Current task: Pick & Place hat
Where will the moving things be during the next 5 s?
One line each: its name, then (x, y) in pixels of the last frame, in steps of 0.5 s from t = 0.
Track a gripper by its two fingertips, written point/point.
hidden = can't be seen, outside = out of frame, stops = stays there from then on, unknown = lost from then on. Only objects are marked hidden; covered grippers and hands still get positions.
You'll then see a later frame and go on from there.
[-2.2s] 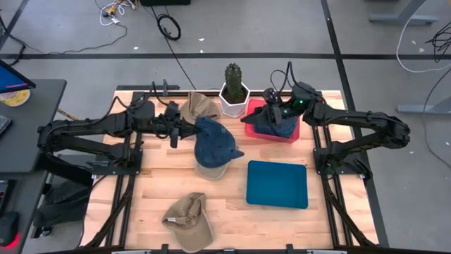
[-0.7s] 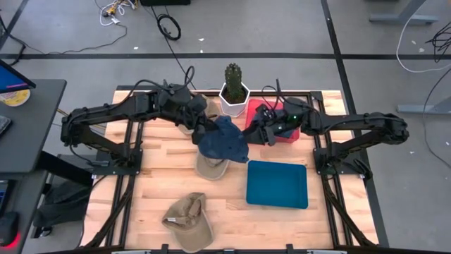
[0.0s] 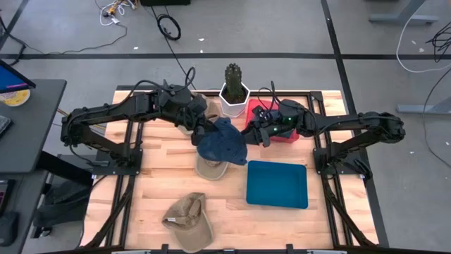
navy blue baseball cap: (222, 144) (223, 145) (230, 147) (239, 145) (257, 125) (269, 111) (269, 111) (267, 113) (268, 115) stops
robot's left gripper: (217, 129)/(217, 129) (217, 128)/(217, 128) (217, 124)/(218, 128) (209, 120)/(212, 129) (205, 118)/(210, 127) (206, 118)/(210, 127) stops
robot's right gripper: (235, 141)/(234, 138) (237, 144)/(236, 144) (239, 142)/(238, 141) (244, 131)/(243, 131) (261, 105)/(261, 105) (268, 94)/(268, 94) (265, 95)/(265, 95) (261, 98)/(261, 98) (262, 103)/(262, 102) (266, 109)/(266, 109) (271, 110)/(271, 110)

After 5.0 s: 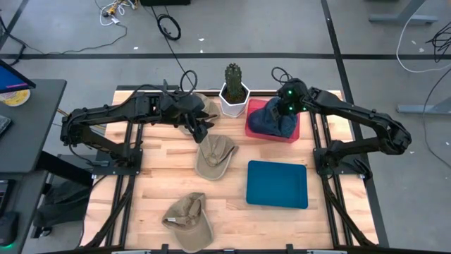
robot's left gripper: (208, 116)/(213, 125) (209, 117)/(214, 126) (209, 117)/(214, 126) (209, 117)/(214, 126) (209, 118)/(214, 127) (209, 117)/(214, 127) (209, 117)/(214, 127) (203, 117)/(208, 126) (188, 114)/(196, 120) (178, 108)/(186, 112) (176, 99)/(184, 103)
robot's right gripper: (271, 110)/(271, 110) (272, 118)/(273, 118) (276, 116)/(277, 115) (279, 113)/(280, 113) (283, 120)/(283, 120) (281, 120)/(285, 121) (289, 114)/(296, 117) (297, 127)/(297, 128) (299, 130)/(299, 130) (292, 129)/(292, 129) (290, 126)/(291, 126)

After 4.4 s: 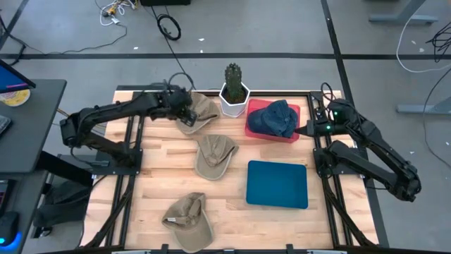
tan baseball cap: (197, 113) (197, 113) (197, 113) (197, 113) (197, 113) (197, 113) (197, 113) (197, 113) (194, 105) (183, 87) (178, 69)
robot's left gripper: (179, 110)/(188, 114) (176, 99)/(184, 102) (178, 105)/(185, 109) (178, 106)/(185, 109) (177, 107)/(183, 111) (173, 124)/(180, 126) (180, 118)/(186, 120) (179, 121)/(182, 122) (178, 117)/(178, 117) (164, 100)/(164, 100) (162, 90)/(162, 90)
robot's right gripper: (293, 131)/(293, 131) (290, 126)/(291, 127) (290, 125)/(291, 126) (290, 125)/(291, 126) (290, 125)/(291, 126) (289, 124)/(291, 125) (289, 122)/(291, 124) stops

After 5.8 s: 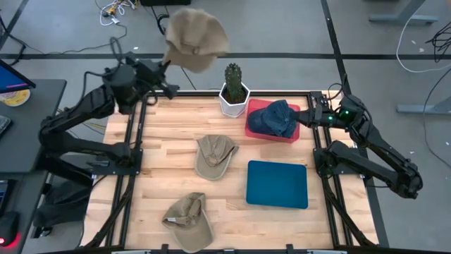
tan baseball cap: (195, 40) (220, 71) (218, 83) (230, 99) (237, 106) (238, 107) (242, 111) (245, 114) (249, 125) (262, 158) (274, 175)
robot's left gripper: (170, 61)/(170, 61) (187, 73)/(187, 73) (186, 81)/(186, 81) (201, 93)/(201, 94) (206, 97)/(206, 98) (208, 99)/(208, 100) (212, 103)/(212, 103) (213, 104)/(215, 107) (204, 114)/(207, 121) (192, 111)/(197, 119) (191, 110)/(197, 118)
robot's right gripper: (289, 114)/(289, 116) (289, 113)/(287, 116) (287, 111)/(283, 115) (273, 111)/(264, 119) (265, 103)/(254, 114) (263, 100)/(255, 109) (262, 102)/(259, 104) (261, 104)/(261, 104) (272, 103)/(272, 103) (272, 137)/(272, 137) (279, 159)/(279, 159)

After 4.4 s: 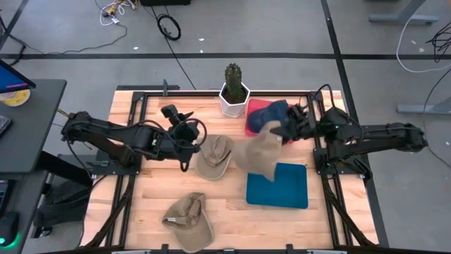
tan baseball cap: (259, 153) (272, 172) (279, 180) (284, 184) (284, 184) (283, 185) stops
robot's right gripper: (270, 130)/(270, 130) (278, 154)/(278, 154) (282, 166)/(282, 166) (286, 174)/(286, 174) (282, 172)/(282, 172) (279, 175)/(279, 175) (287, 181)/(287, 181) (294, 182)/(294, 182) (291, 177)/(291, 177) (291, 179)/(291, 179) (296, 181)/(296, 181)

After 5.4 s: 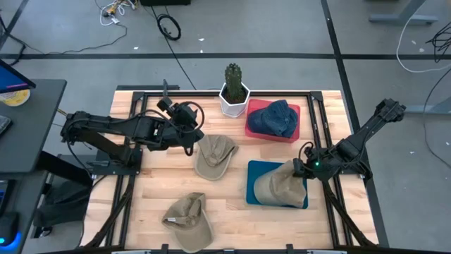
robot's left gripper: (190, 103)/(196, 110) (190, 103)/(197, 110) (193, 107)/(199, 114) (193, 107)/(199, 114) (193, 107)/(199, 114) (193, 113)/(199, 120) (196, 141)/(200, 147) (178, 159)/(184, 163) (177, 177)/(182, 182) (184, 187)/(187, 192) (181, 195)/(184, 199)
robot's right gripper: (293, 176)/(294, 176) (285, 181)/(290, 183) (287, 175)/(293, 179) (289, 175)/(297, 178) (298, 177)/(308, 177) (295, 171)/(302, 175) (287, 144)/(287, 146) (281, 140)/(285, 139) (278, 147)/(281, 144) stops

